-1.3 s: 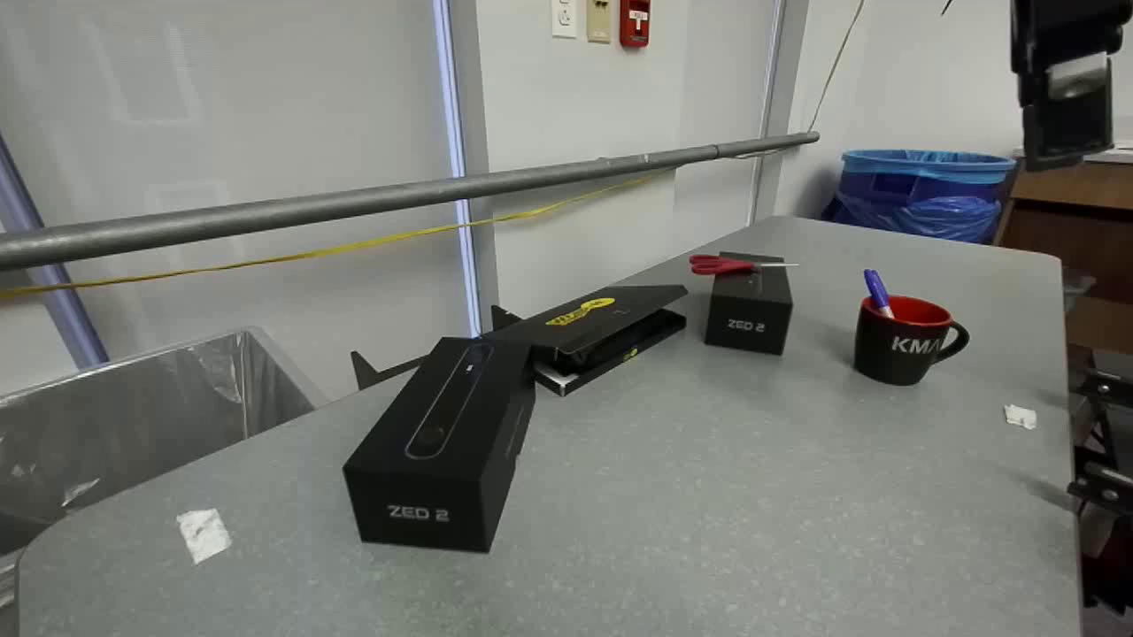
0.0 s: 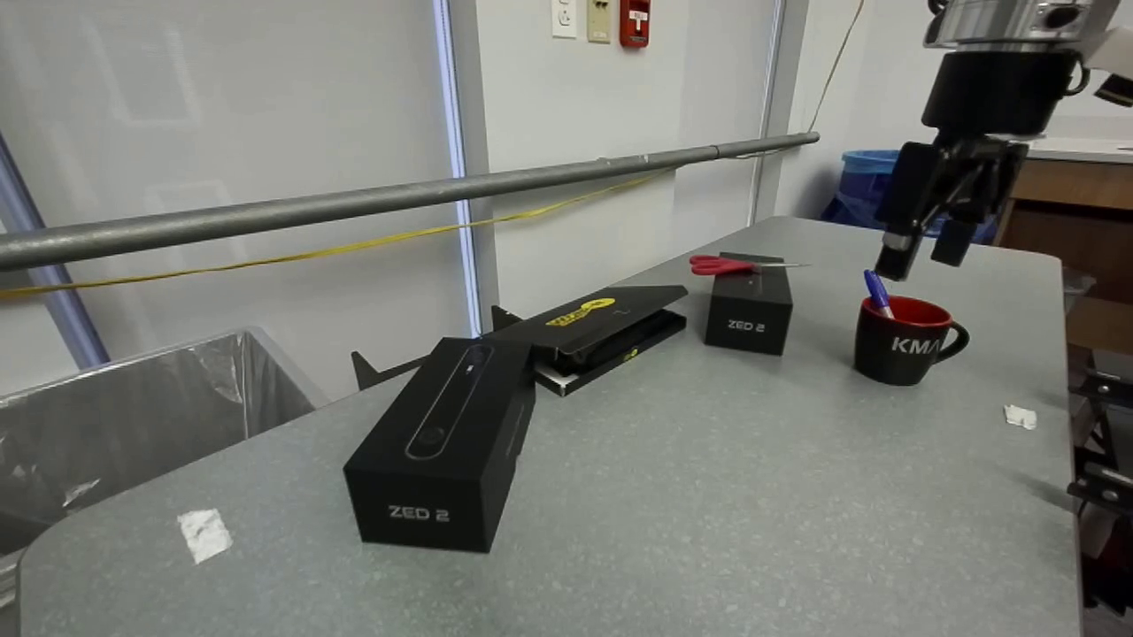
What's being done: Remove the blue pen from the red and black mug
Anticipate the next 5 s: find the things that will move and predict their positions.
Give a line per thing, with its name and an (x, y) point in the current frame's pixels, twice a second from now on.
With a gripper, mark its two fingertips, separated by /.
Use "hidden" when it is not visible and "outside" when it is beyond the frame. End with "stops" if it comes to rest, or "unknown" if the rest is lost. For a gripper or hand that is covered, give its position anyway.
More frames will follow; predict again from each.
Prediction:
blue pen with grey barrel: (889, 318) (889, 318) (889, 318) (889, 318) (889, 318) (889, 318) (889, 317) (895, 303) (908, 234) (843, 223) (800, 306)
black robot gripper: (890, 276)/(945, 262) (887, 269)/(948, 252) (883, 263)/(950, 241) (880, 258)/(953, 234) (869, 285)/(941, 264) (844, 298)/(912, 280) (848, 301)/(885, 286) (876, 274)/(888, 268) (896, 196)/(908, 193) (835, 182)/(847, 177) (785, 264)/(797, 259)

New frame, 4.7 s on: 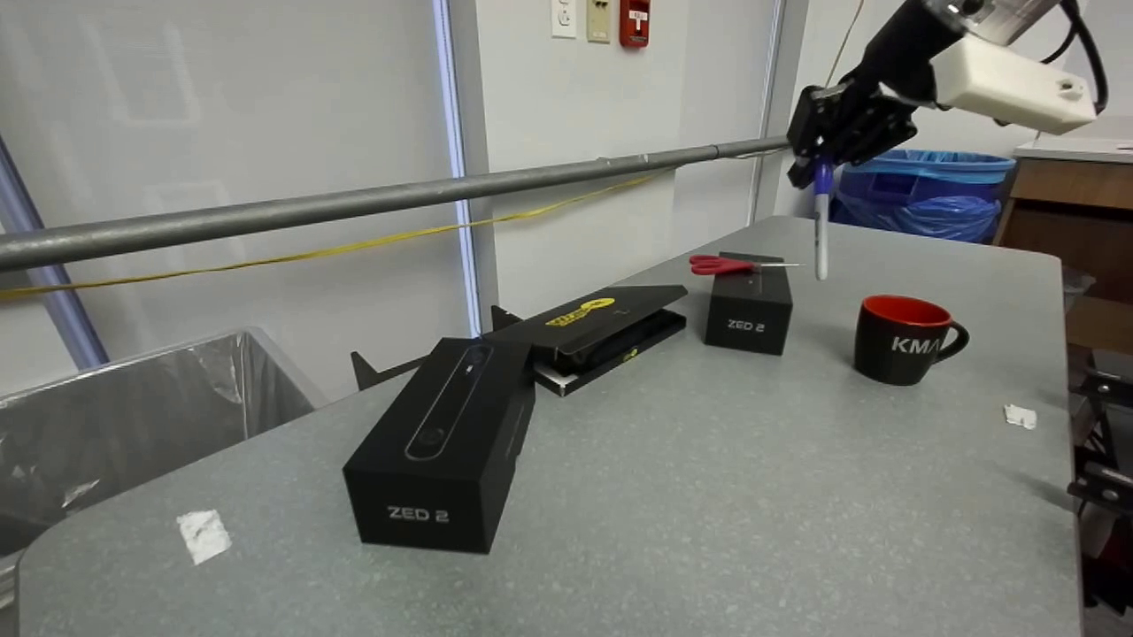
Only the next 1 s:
blue pen with grey barrel: (821, 219) (790, 349) (748, 398)
black robot gripper: (814, 177)/(827, 172) (770, 308)/(782, 303) (705, 360)/(725, 356)

